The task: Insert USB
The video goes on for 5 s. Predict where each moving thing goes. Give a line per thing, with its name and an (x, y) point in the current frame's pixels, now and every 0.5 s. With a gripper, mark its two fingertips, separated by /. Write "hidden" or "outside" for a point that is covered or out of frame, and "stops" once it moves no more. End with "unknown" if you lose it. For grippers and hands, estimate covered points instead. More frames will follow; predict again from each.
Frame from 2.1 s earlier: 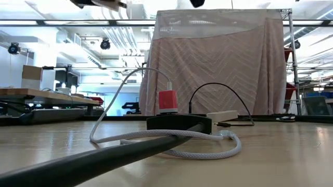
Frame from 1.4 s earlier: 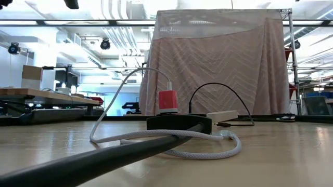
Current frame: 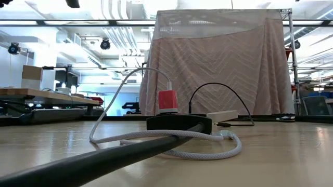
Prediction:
white USB wall charger: hidden hidden hidden hidden hidden hidden hidden hidden hidden (188, 30) (181, 25)
robot's right gripper: outside outside outside outside outside outside outside outside outside (173, 13)/(177, 21) (174, 34)/(177, 44)

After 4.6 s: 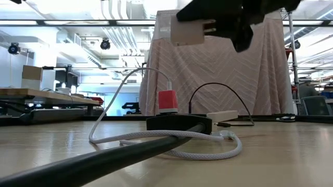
white USB wall charger: (188, 30) (180, 23) (171, 16) (170, 3) hidden hidden hidden hidden hidden (174, 1) (179, 9)
robot's right gripper: (178, 21)/(181, 29) (169, 26)/(172, 37) (166, 7)/(168, 20) outside/(165, 7) outside outside outside outside outside outside outside/(169, 6)

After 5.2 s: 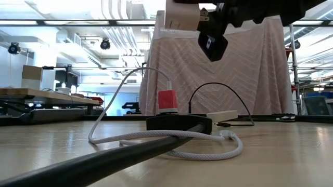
white USB wall charger: (183, 15) (219, 49) (289, 74) (313, 86) (296, 103) (301, 116) (311, 121) (324, 121) (331, 120) stops
robot's right gripper: (174, 3)/(172, 18) (199, 39)/(196, 52) (289, 64)/(276, 76) (319, 78)/(303, 86) (290, 99)/(285, 100) (290, 124)/(286, 123) (312, 135)/(305, 133) (323, 140)/(309, 136) (307, 131)/(297, 128) (242, 91)/(243, 96) (182, 57)/(187, 61)

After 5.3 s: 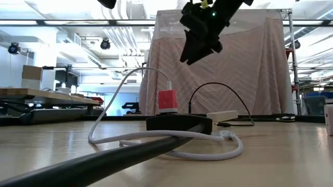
white USB wall charger: (331, 120) (331, 120) (331, 120) (331, 120) (331, 120) (331, 120) (331, 120) (331, 120) (331, 120) (332, 120) (331, 113)
robot's right gripper: (182, 61)/(187, 64) (175, 47)/(179, 53) (206, 45)/(209, 56) (250, 51)/(251, 65) (266, 53)/(266, 65) (286, 49)/(281, 66) (306, 75)/(294, 82) (326, 93)/(310, 92) outside outside outside

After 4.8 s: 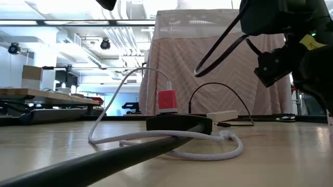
white USB wall charger: (332, 119) (321, 101) (285, 74) (261, 47) (230, 21) (211, 5) hidden hidden hidden hidden hidden
robot's right gripper: outside (323, 112)/(319, 113) (269, 82)/(266, 85) (240, 40)/(233, 49) outside/(188, 4) outside outside outside outside outside outside

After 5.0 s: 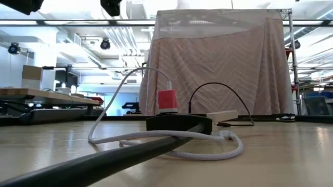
white USB wall charger: hidden hidden hidden (190, 2) (196, 9) (203, 21) (210, 36) (204, 8) hidden (187, 1) (187, 5)
robot's left gripper: outside outside outside outside outside outside (147, 3)/outside (161, 5)/outside (187, 2)/outside (191, 1)/outside (190, 9)/(193, 3)
robot's right gripper: outside outside outside outside outside/(188, 2) (200, 22)/(196, 27) (208, 39)/(204, 44) outside outside outside outside/(179, 2)

